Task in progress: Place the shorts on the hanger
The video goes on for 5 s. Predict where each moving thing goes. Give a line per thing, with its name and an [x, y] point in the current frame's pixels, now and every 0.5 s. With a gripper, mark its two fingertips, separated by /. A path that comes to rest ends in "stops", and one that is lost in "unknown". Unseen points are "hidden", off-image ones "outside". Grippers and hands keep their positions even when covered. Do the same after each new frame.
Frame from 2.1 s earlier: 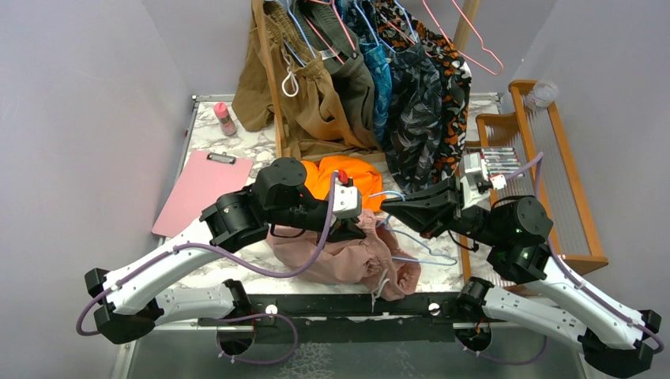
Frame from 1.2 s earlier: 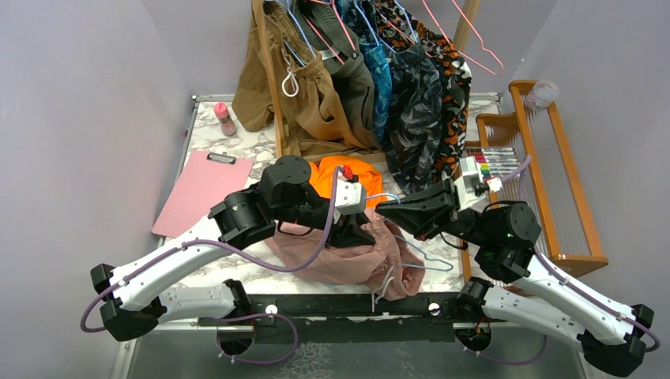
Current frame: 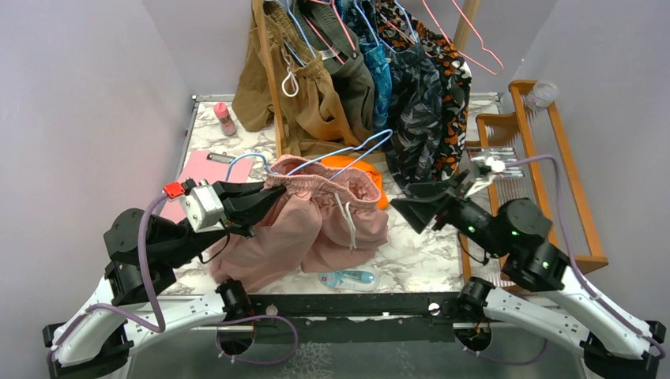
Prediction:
pink drawstring shorts: [299, 222] [296, 225] [295, 227] [330, 174] [328, 195] [326, 216] [326, 231] [329, 237] [329, 241] [333, 238] [339, 237]
light blue wire hanger: [307, 180] [308, 182] [310, 187] [281, 131] [298, 158] [316, 186] [332, 207] [345, 210] [354, 202] stops
robot's left gripper: [289, 180]/[289, 181] [287, 181]/[288, 182] [293, 186]/[293, 186] [261, 148]/[261, 148] [280, 154]/[280, 154] [306, 189]/[306, 189] [314, 202]/[314, 202] [336, 210]/[336, 210] [348, 193]/[348, 193] [353, 190]/[353, 190] [354, 187]/[354, 188]
robot's right gripper: [391, 198]/[407, 185] [371, 194]/[388, 192] [372, 202]/[372, 202] [448, 121]/[448, 121] [407, 125]/[408, 125] [410, 162]/[410, 162] [421, 169]/[421, 169] [413, 167]/[413, 167] [383, 188]/[384, 188] [361, 188]/[361, 188] [345, 190]/[345, 190]

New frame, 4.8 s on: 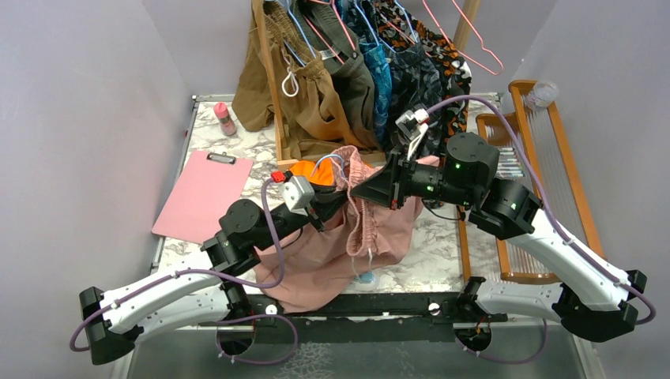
pink drawstring shorts: [338, 236] [341, 239] [345, 242] [347, 245] [348, 246] [348, 248] [349, 250] [353, 253] [356, 258] stops
light blue wire hanger: [359, 199] [354, 204] [347, 218] [346, 224] [348, 225] [350, 226] [350, 228] [353, 233] [357, 241] stops
robot's left gripper: [354, 189]/[354, 189] [348, 200]/[348, 200] [337, 214]/[337, 214] [332, 217]/[332, 217] [337, 217]/[337, 217] [340, 218]/[341, 218] [343, 221]/[343, 221] [344, 225]/[344, 226] [349, 235]/[349, 235] [348, 237]/[348, 238] [334, 232]/[337, 242]
robot's right gripper: [351, 190]/[351, 190] [347, 207]/[347, 207] [354, 221]/[361, 214] [361, 217]/[372, 206] [356, 220]/[368, 208] [355, 218]/[365, 210] [344, 214]/[354, 204] [352, 206]/[360, 190] [329, 213]/[333, 199] [330, 210]/[330, 210] [348, 204]/[348, 204]

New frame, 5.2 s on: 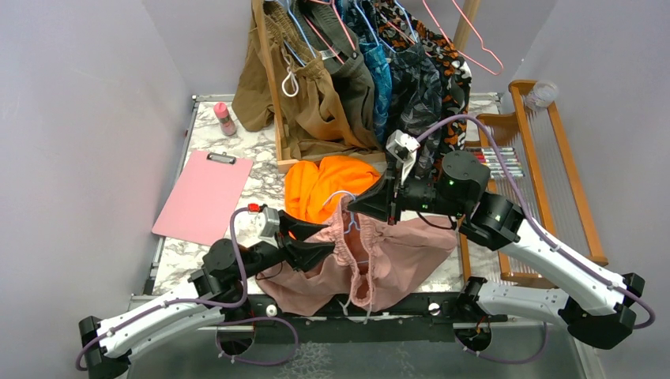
light blue wire hanger: [357, 242] [360, 243] [362, 243] [364, 241] [367, 239] [370, 237] [373, 236] [373, 238] [371, 241] [367, 245] [360, 237]
robot's left gripper: [331, 227]/[338, 243] [320, 215]/[328, 230] [313, 213]/[321, 226] [291, 206]/[302, 224] [291, 218]/[303, 233] [301, 218]/[310, 229] [321, 227]/[321, 227] [327, 217]/[334, 229] [348, 210]/[355, 237] [366, 228]/[368, 249] [371, 236]/[371, 236]
robot's right gripper: [348, 205]/[348, 205] [353, 207]/[353, 207] [355, 208]/[356, 207] [365, 203]/[365, 203] [380, 199]/[380, 199] [385, 195]/[385, 195] [383, 197]/[383, 197] [384, 198]/[384, 198] [380, 203]/[380, 203] [374, 208]/[374, 208] [371, 208]/[371, 208]

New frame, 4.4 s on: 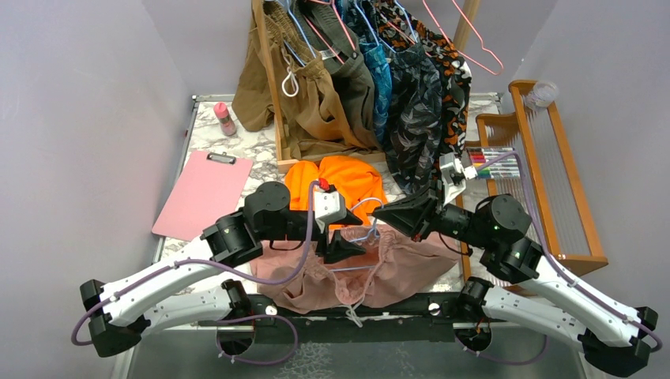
pink drawstring shorts: [351, 267] [348, 264] [345, 261] [343, 259] [341, 258] [339, 253] [340, 234] [341, 217] [340, 232] [339, 251] [341, 258]
light blue wire hanger: [369, 246] [361, 238] [354, 230] [351, 228] [349, 225] [344, 219] [330, 201] [320, 184] [352, 191] [367, 215] [370, 225]
robot's left gripper: [364, 225]/[367, 250] [372, 236]/[372, 237] [354, 224]/[354, 224] [345, 219]/[345, 219] [346, 218]/[346, 218] [343, 216]/[343, 216] [336, 202]/[336, 202] [322, 175]/[322, 175] [350, 181]/[350, 181] [365, 211]/[365, 211] [369, 221]/[369, 221]
robot's right gripper: [374, 209]/[374, 208] [371, 208]/[371, 208] [379, 210]/[385, 193] [377, 208]/[387, 193] [373, 208]/[378, 201] [382, 198]/[382, 198] [413, 168]/[413, 168] [438, 159]/[454, 142] [410, 185]/[424, 163] [387, 211]/[392, 185] [366, 213]/[367, 196]

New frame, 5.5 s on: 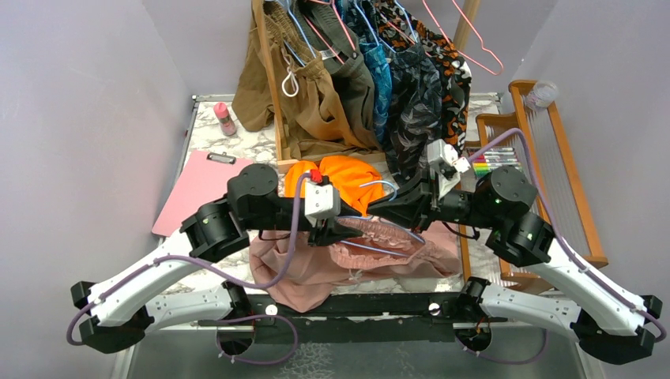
pink drawstring shorts: [345, 258] [347, 258] [350, 259] [351, 259] [351, 259] [360, 218] [377, 212] [370, 249] [372, 258] [372, 263] [371, 264]
light blue wire hanger: [379, 230] [380, 230] [377, 227] [376, 225] [377, 226] [392, 180] [400, 166] [385, 197] [390, 209] [386, 217] [384, 219]
robot's left gripper: [363, 217]/[364, 232] [352, 210]/[354, 226] [353, 220]/[353, 220] [354, 220]/[354, 220] [355, 219]/[355, 219] [300, 148]/[314, 205] [193, 143]/[220, 214] [223, 143]/[250, 202] [298, 174]/[317, 212] [300, 192]/[316, 217] [316, 196]/[331, 219]
robot's right gripper: [367, 205]/[367, 205] [369, 206]/[369, 206] [367, 211]/[368, 202] [369, 220]/[373, 200] [361, 211]/[362, 209] [384, 166]/[384, 165] [399, 155]/[399, 154] [383, 185]/[383, 184] [385, 200]/[385, 200] [379, 210]/[379, 209] [380, 212]/[380, 211]

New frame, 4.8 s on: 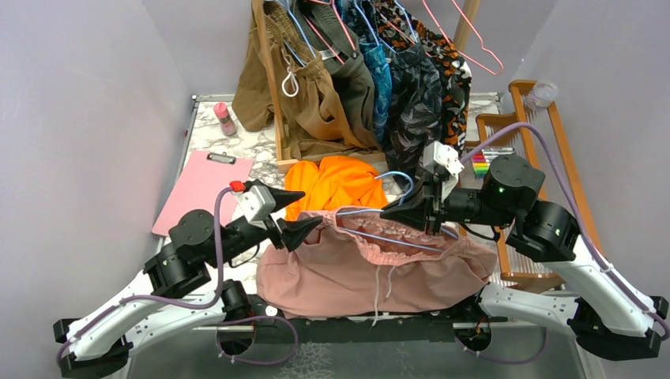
light blue wire hanger: [384, 219] [383, 220] [383, 220] [382, 221] [379, 220] [377, 224] [376, 226] [372, 227] stops
robot's left gripper: [308, 195]/[323, 217] [324, 196]/[338, 222] [332, 203]/[337, 212] [340, 197]/[346, 210] [353, 198]/[358, 236] [368, 214]/[368, 233] [369, 224]/[369, 224] [363, 227]/[363, 227] stops
robot's right gripper: [380, 211]/[380, 211] [379, 212]/[379, 211] [378, 212]/[378, 211] [378, 213]/[378, 212] [374, 213]/[374, 212] [370, 218]/[370, 218] [370, 226]/[369, 217] [385, 240]/[384, 218] [368, 228]/[368, 214] [367, 224]/[367, 214] [367, 219]/[367, 218]

